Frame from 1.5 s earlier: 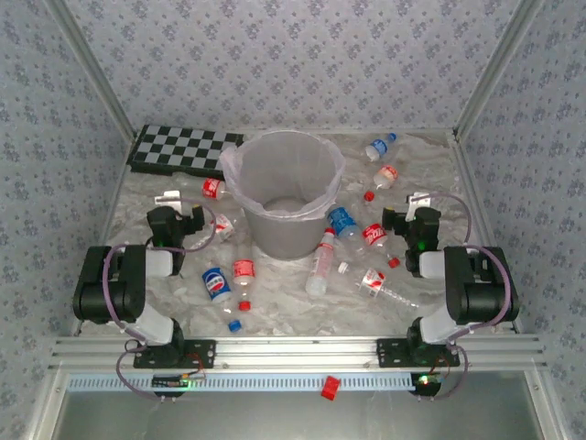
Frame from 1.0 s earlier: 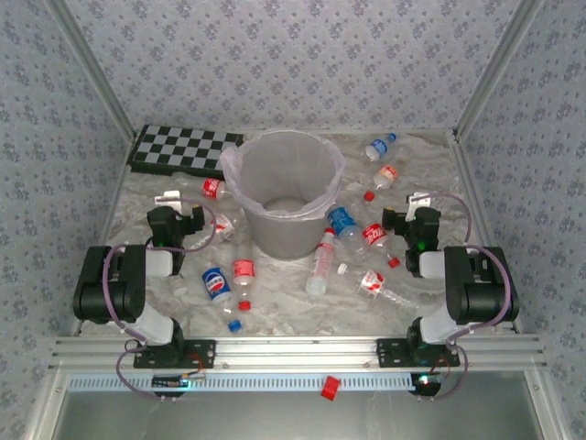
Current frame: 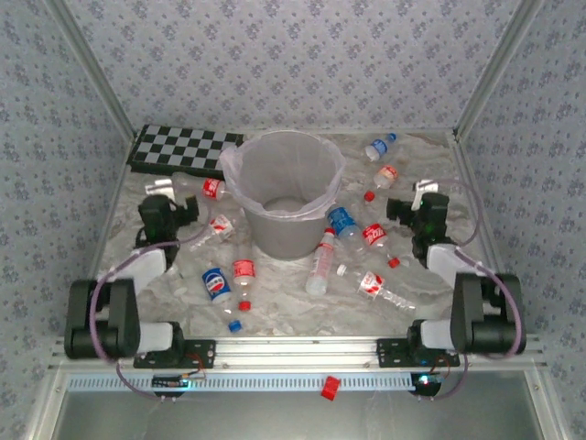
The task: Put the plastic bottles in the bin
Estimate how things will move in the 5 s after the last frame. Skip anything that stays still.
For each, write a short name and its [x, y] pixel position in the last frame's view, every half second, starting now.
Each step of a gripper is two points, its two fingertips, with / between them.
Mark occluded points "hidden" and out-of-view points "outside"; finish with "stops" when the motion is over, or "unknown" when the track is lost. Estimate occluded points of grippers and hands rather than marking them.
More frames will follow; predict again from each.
bottle with orange label and red cap: [387, 173] [387, 173] [387, 173] [388, 173] [390, 172] [365, 167] [333, 161] [302, 155] [288, 174] [279, 194] [277, 195]
robot's left gripper: [155, 203]/[187, 198] [131, 143]/[165, 131] [198, 169]/[222, 166] [210, 167]/[231, 164] [240, 156]/[252, 156] [238, 157]/[247, 157] [237, 157]/[245, 157] [241, 157]/[249, 157] [240, 159]/[248, 160] [237, 159]/[245, 159] [240, 154]/[247, 155]
robot's right gripper: [396, 200]/[428, 203] [415, 203]/[444, 220] [391, 173]/[412, 189] [378, 166]/[396, 180] [383, 169]/[392, 175] [412, 160]/[422, 166] [391, 132]/[402, 136] [308, 147]/[319, 146] [281, 187]/[291, 182] [281, 219]/[290, 215] [271, 223]/[290, 213]

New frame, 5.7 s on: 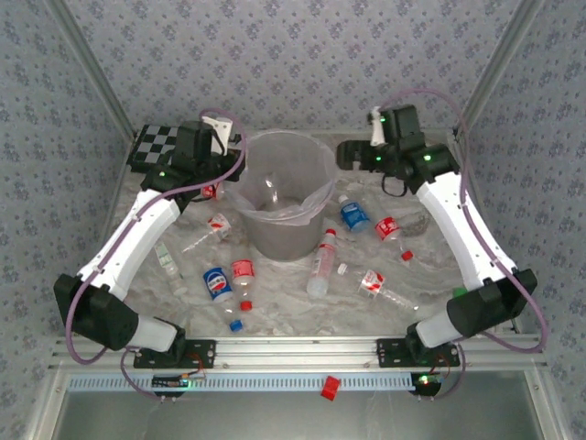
bottle with orange label and red cap: [273, 194] [273, 194] [273, 194] [273, 194] [273, 194] [273, 195] [273, 195] [273, 195] [276, 197] [280, 197] [285, 197]
Pepsi bottle with blue cap: hidden hidden [378, 147] [379, 147] [389, 134] [368, 129] [338, 126] [288, 154] [275, 183] hidden hidden
robot's right gripper: [342, 155]/[377, 155] [376, 145]/[402, 161] [366, 151]/[388, 167] [368, 154]/[385, 165] [379, 145]/[394, 153] [378, 141]/[396, 145] [336, 147]/[355, 144] [286, 177]/[304, 169] [277, 208]/[294, 200] [271, 220]/[291, 213] [269, 213]/[299, 201]

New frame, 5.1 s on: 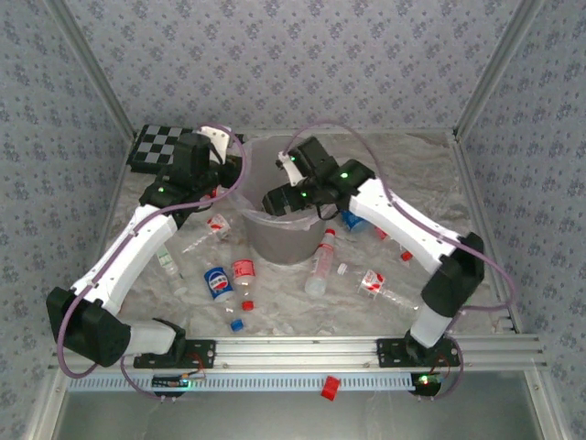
cola bottle with red label and red cap: [385, 226] [385, 226] [386, 225] [388, 224] [389, 222] [403, 210] [388, 162] [328, 155] [305, 175] [287, 192] [284, 199]
robot's right gripper: [271, 206]/[301, 192] [320, 184]/[357, 170] [395, 220]/[420, 222] [380, 224]/[407, 227] [379, 218]/[398, 220] [395, 206]/[409, 209] [384, 159]/[396, 163] [325, 151]/[335, 154] [284, 163]/[294, 163] [283, 189]/[293, 185] [283, 202]/[294, 198]

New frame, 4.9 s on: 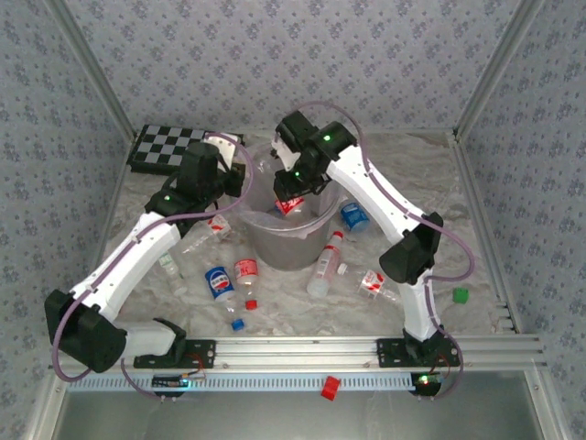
cola bottle with red label and red cap: [285, 197] [282, 204] [278, 207] stops
bottle with blue label and white cap: [359, 225] [359, 225] [359, 225] [359, 225] [359, 225] [362, 221] [379, 196] [396, 170] [351, 171] [306, 171] [295, 188]
robot's right gripper: [284, 197]/[293, 194] [278, 209]/[302, 200] [292, 184]/[326, 171] [380, 180]/[417, 186] [354, 208]/[384, 214] [340, 217]/[365, 219] [357, 206]/[373, 209] [387, 155]/[404, 159] [332, 127]/[344, 123] [290, 158]/[303, 151] [284, 183]/[299, 176]

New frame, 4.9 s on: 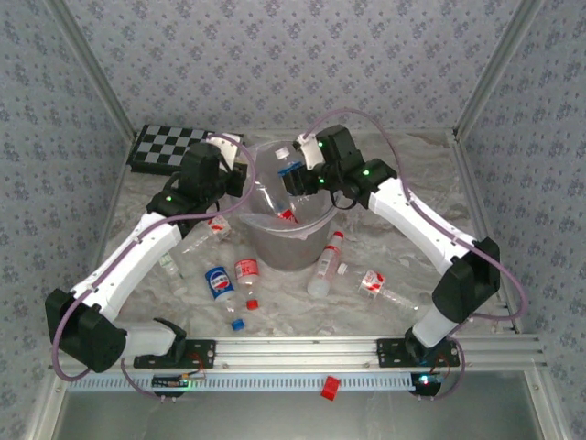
cola bottle with red label and red cap: [278, 208] [277, 214] [277, 225] stops
bottle with blue label and white cap: [295, 183] [294, 207] [289, 226] stops
bottle with red-white label and white cap: [377, 286] [377, 286] [377, 286] [377, 286] [377, 286] [376, 290] [360, 307] [363, 307] [365, 305] [366, 304] [371, 291]
robot's right gripper: [286, 180]/[299, 174] [279, 178]/[304, 167] [301, 171]/[323, 162] [354, 208]/[378, 209] [352, 265]/[387, 267] [353, 275]/[387, 278] [359, 253]/[388, 259] [346, 280]/[376, 281] [363, 268]/[378, 270] [353, 273]/[385, 278] [362, 276]/[381, 280]

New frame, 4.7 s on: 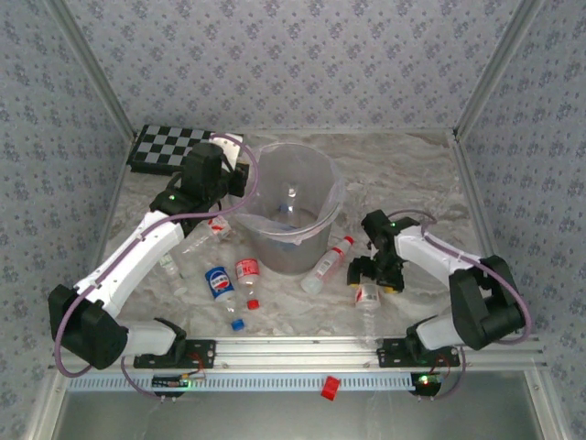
bottle with red-white label and white cap: [368, 304] [373, 281] [386, 198] [336, 166] [303, 188] [300, 203] [291, 210] [287, 215] stops
robot's right gripper: [355, 285]/[384, 290] [368, 259]/[386, 264] [406, 167]/[427, 172] [347, 111]/[364, 114] [294, 182]/[310, 176] [292, 193]/[313, 184] [303, 167]/[328, 153] [282, 188]/[295, 180] [370, 168]/[406, 170] [359, 221]/[386, 237] [339, 234]/[361, 249]

